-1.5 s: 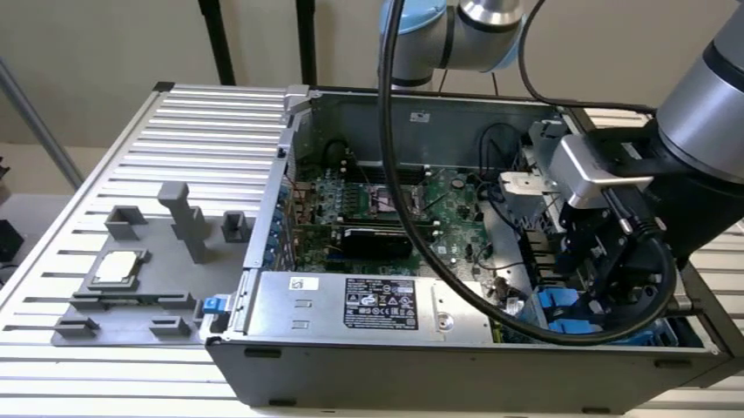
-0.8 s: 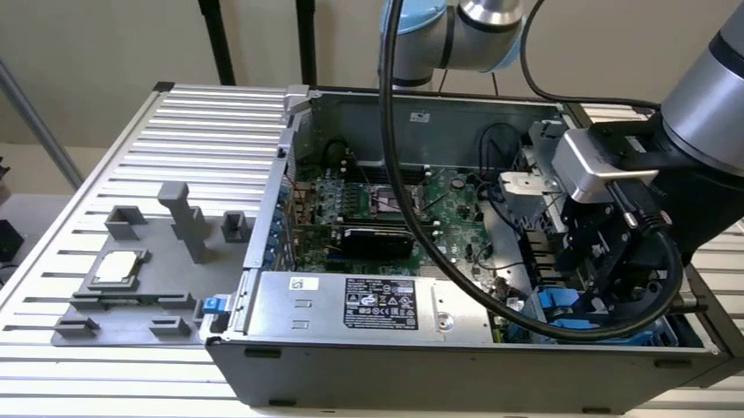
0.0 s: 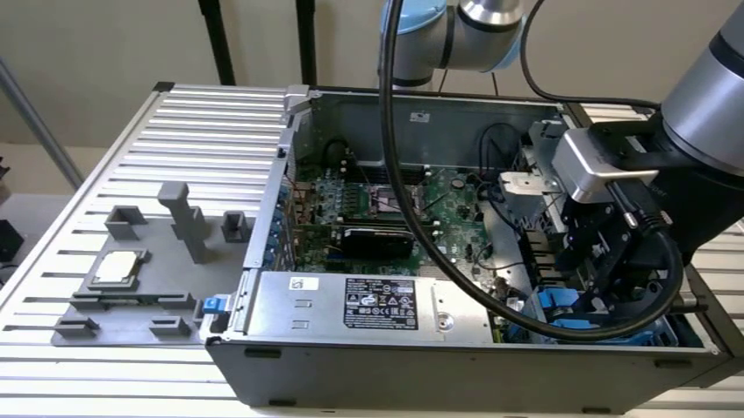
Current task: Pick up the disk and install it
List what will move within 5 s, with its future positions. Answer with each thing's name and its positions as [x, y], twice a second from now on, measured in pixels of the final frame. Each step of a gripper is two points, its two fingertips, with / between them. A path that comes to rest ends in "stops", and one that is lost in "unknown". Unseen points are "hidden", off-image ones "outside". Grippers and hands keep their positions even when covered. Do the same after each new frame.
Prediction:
gripper: [591, 250]/[636, 331] [591, 250]/[636, 331] [597, 269]/[623, 315] [618, 283]/[618, 283] [644, 270]/[644, 270] [670, 267]/[670, 267] [689, 266]/[689, 266] [686, 268]/[686, 268] [679, 271]/[679, 271] [670, 273]/[670, 273] [659, 270]/[659, 270]

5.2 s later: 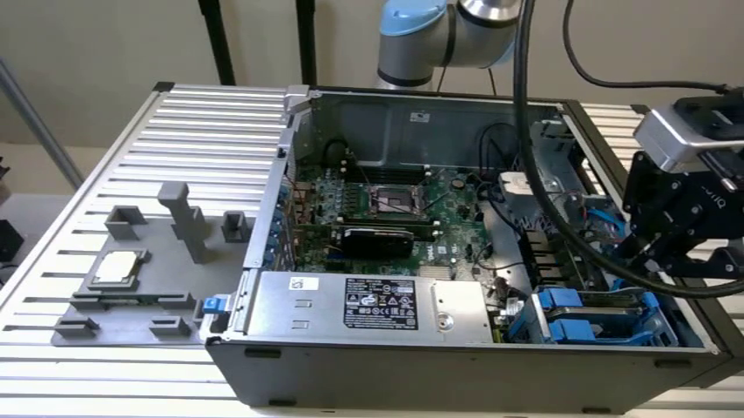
gripper: [654, 269]/[654, 269] [645, 268]/[645, 268] [622, 227]/[670, 300] [623, 229]/[671, 304] [630, 236]/[680, 313] [639, 243]/[691, 325] [648, 252]/[702, 337] [654, 252]/[708, 337] [656, 252]/[712, 337] stops

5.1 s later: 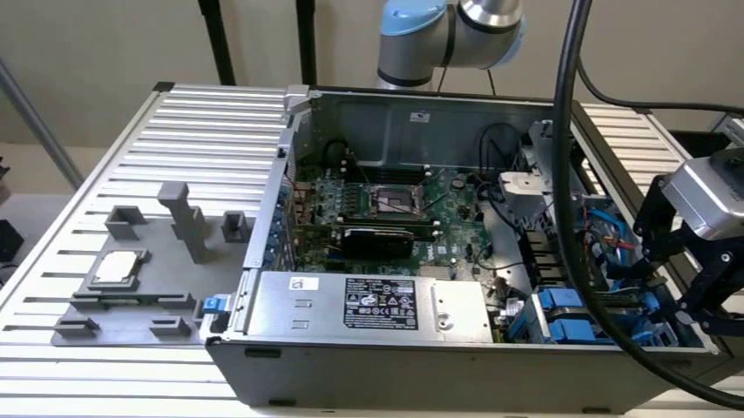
gripper: [655, 257]/[713, 340] [655, 256]/[713, 339] [658, 254]/[716, 338] [657, 254]/[716, 337] [657, 253]/[716, 337] [657, 253]/[715, 336] [673, 298]/[673, 298] [673, 298]/[673, 298] [673, 296]/[673, 296] [671, 290]/[671, 290] [659, 290]/[659, 290]

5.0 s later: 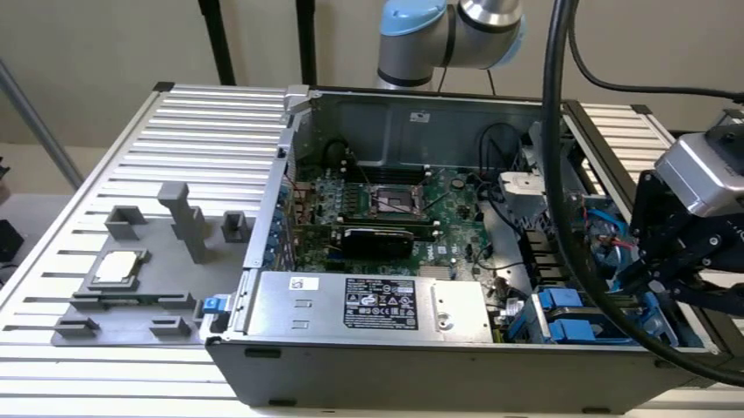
gripper: [659, 290]/[659, 290] [649, 290]/[649, 290] [645, 290]/[645, 290] stops

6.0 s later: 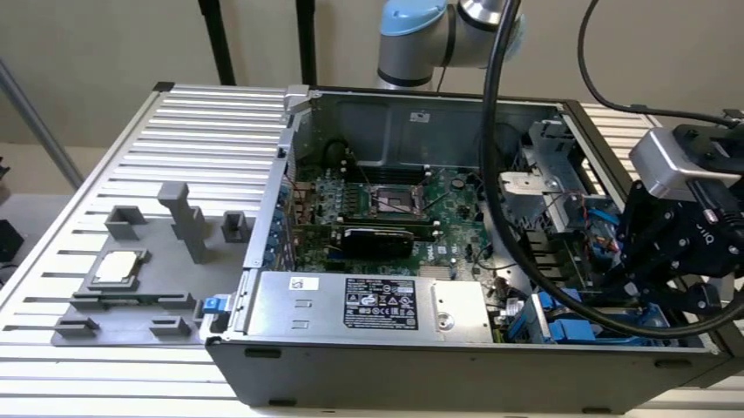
gripper: [639, 295]/[639, 295] [635, 277]/[651, 311] [637, 247]/[674, 327] [649, 234]/[690, 316] [654, 228]/[696, 310] [641, 227]/[682, 310] stops

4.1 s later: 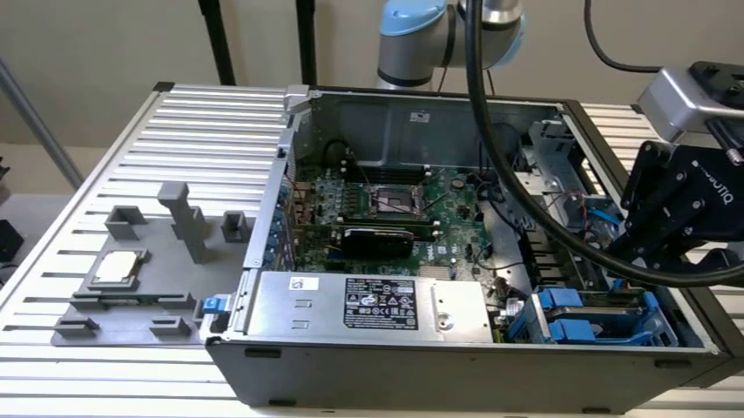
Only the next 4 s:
gripper: [639, 227]/[679, 310] [638, 225]/[678, 307] [637, 227]/[678, 308] [636, 230]/[678, 311] [636, 229]/[678, 309] [638, 228]/[679, 307] [636, 231]/[677, 310] [644, 276]/[644, 276] [644, 276]/[644, 276]

